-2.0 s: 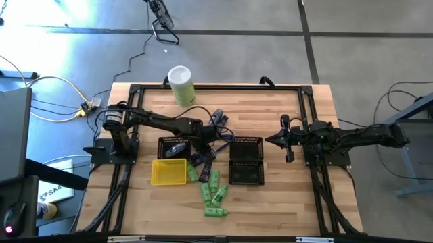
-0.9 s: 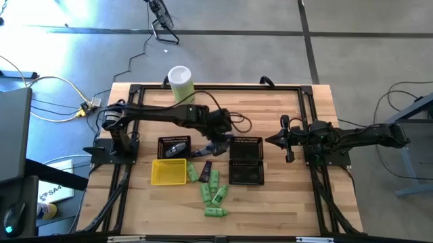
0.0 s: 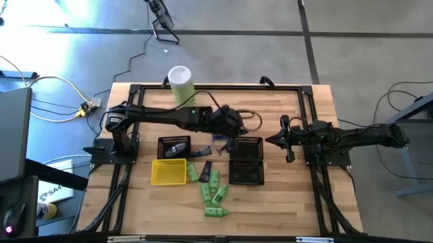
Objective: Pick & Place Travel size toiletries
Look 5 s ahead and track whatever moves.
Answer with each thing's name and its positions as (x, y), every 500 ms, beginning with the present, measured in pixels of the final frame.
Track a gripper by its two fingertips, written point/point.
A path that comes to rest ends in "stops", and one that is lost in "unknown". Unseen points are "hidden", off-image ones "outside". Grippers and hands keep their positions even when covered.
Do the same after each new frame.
robot's left gripper: (241, 131)/(241, 131) (245, 133)/(245, 133) (246, 134)/(246, 134) (246, 134)/(246, 134) (246, 134)/(246, 134) (246, 134)/(246, 134) (246, 134)/(246, 134) (246, 134)/(246, 134) (246, 132)/(246, 133) (245, 128)/(247, 136) (244, 127)/(247, 137)
robot's right gripper: (265, 140)/(265, 140) (265, 137)/(265, 137) (261, 140)/(260, 132) (255, 140)/(255, 133) (251, 139)/(251, 132) (249, 139)/(249, 132) (247, 137)/(247, 133) stops

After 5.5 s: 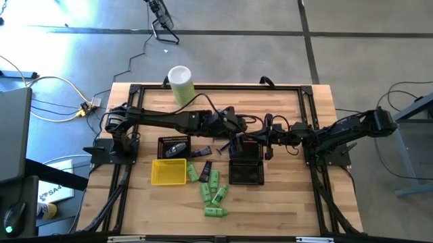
dark blue tube: (239, 131) (239, 130) (239, 130) (239, 130) (239, 130) (239, 129) (237, 132) (241, 140) (246, 145) (248, 149) (248, 152)
robot's left gripper: (247, 126)/(249, 137) (241, 134)/(243, 144) (233, 136)/(234, 147) (215, 136)/(215, 147) (201, 138)/(201, 149) (192, 136)/(191, 147) (186, 134)/(186, 145) stops
robot's right gripper: (247, 135)/(247, 135) (247, 135)/(247, 135) (247, 133)/(247, 133) (247, 129)/(247, 129) (249, 128)/(249, 128) (249, 128)/(249, 127) (241, 128)/(241, 128) (241, 138)/(241, 138) (250, 145)/(250, 145) (244, 140)/(244, 140) (247, 143)/(247, 143)

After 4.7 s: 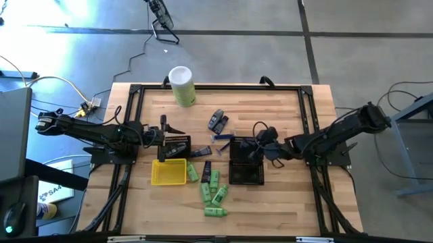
robot's right gripper: (246, 142)/(246, 142) (247, 144)/(247, 144) (245, 146)/(249, 142) (243, 142)/(244, 140) (240, 137)/(241, 135) (240, 136)/(241, 134) (240, 136)/(241, 134) (240, 136)/(241, 134) (240, 138)/(240, 135) (238, 139)/(239, 139) (232, 142)/(232, 142)

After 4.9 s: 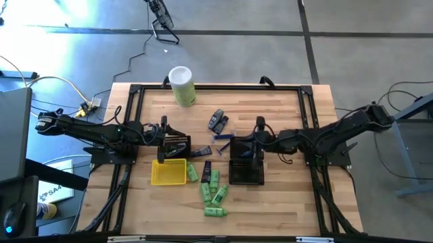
robot's right gripper: (234, 141)/(234, 141) (221, 153)/(221, 153) (213, 164)/(213, 164) (214, 169)/(214, 169) (212, 176)/(212, 176) (210, 177)/(210, 177) (213, 183)/(207, 173) (215, 188)/(209, 177) (219, 188)/(212, 178) stops

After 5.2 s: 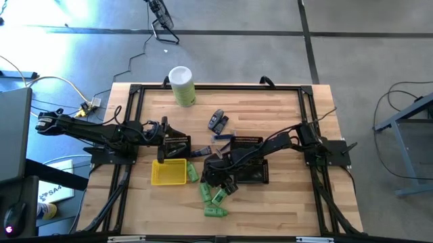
robot's right gripper: (216, 185)/(212, 179) (215, 180)/(212, 173) (225, 167)/(224, 159) (239, 166)/(239, 158) (247, 165)/(247, 157) (248, 170)/(248, 163) (247, 174)/(248, 167) (247, 175)/(248, 166) (247, 173)/(247, 167) (237, 169)/(237, 166) (228, 170)/(228, 166)

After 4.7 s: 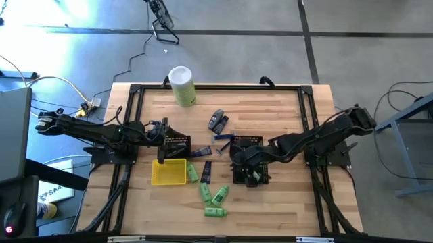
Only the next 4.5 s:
robot's right gripper: (230, 170)/(230, 167) (228, 169)/(228, 166) (223, 154)/(222, 151) (226, 130)/(226, 127) (227, 128)/(227, 125) (231, 125)/(231, 122) (243, 135)/(243, 133) (245, 142)/(246, 140) (250, 142)/(250, 142) (253, 141)/(253, 141)

